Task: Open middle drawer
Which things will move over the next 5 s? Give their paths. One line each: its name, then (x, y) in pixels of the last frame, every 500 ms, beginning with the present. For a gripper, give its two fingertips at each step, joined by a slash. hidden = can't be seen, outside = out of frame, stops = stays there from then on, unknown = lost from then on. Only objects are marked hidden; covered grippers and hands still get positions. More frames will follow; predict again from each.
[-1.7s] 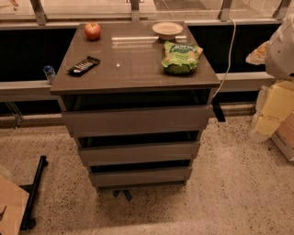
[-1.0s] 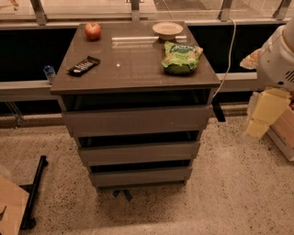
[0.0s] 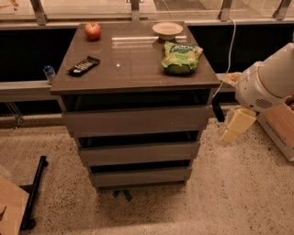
robot gripper: (223, 144)/(221, 78) (213, 151)/(213, 88) (198, 160)/(200, 103) (190, 170)/(196, 119) (186, 174)/(193, 125) (183, 176)/(190, 128) (179, 177)/(188, 132) (176, 175)/(186, 135) (175, 174)/(186, 136) (173, 172)/(185, 137) (170, 169)/(184, 136)

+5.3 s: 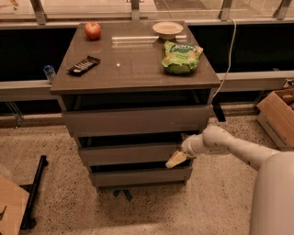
grey wooden drawer: (139, 140) (139, 140) (138, 141) (139, 143) (139, 144) (139, 145) (139, 145) (139, 147) (139, 151) (139, 154) (140, 159)
robot gripper: (168, 166)/(182, 134) (167, 159)/(178, 137) (170, 152)/(175, 140) (171, 154)/(175, 142) (171, 156)/(175, 144) (170, 159)/(176, 144) (167, 164)/(178, 142) (169, 177)/(181, 145) (170, 178)/(181, 150) (172, 177)/(179, 155) (173, 176)/(175, 164)

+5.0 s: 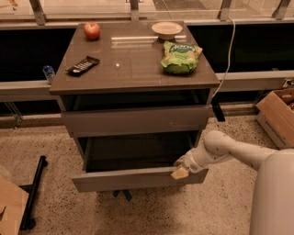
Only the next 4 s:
grey wooden drawer: (140, 159) (140, 160) (140, 162) (140, 166) (141, 171) (141, 173) (141, 176) (141, 182) (141, 189)
robot gripper: (173, 176)/(175, 164) (174, 180)/(176, 164) (176, 194)/(180, 164) (179, 200)/(182, 170) (183, 206)/(185, 177) (184, 207)/(186, 182) (186, 208)/(187, 186) (189, 216)/(188, 194) (192, 224)/(189, 202)

